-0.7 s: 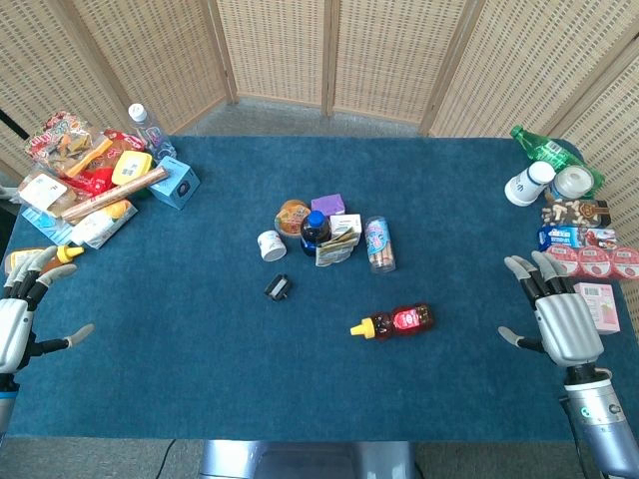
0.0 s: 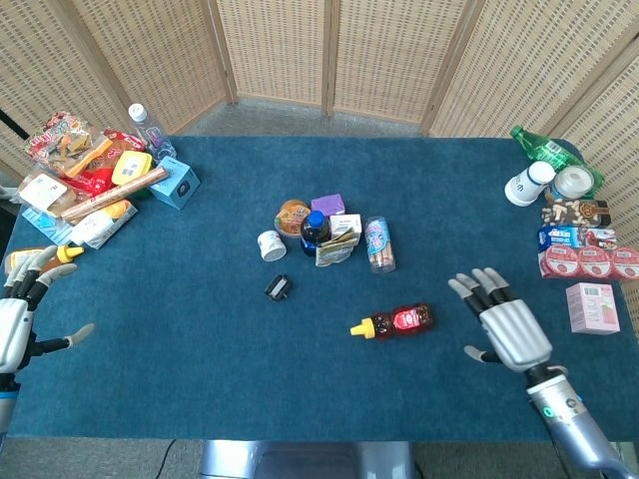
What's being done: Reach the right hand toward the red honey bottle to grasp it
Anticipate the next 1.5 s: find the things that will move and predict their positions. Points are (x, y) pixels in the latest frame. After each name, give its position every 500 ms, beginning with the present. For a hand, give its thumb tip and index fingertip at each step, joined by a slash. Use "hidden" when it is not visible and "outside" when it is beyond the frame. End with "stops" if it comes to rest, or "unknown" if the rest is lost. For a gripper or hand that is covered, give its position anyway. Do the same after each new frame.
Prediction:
right hand: (466, 348)/(450, 281) (436, 356)/(408, 293) (419, 350)/(388, 291) (413, 349)/(390, 306)

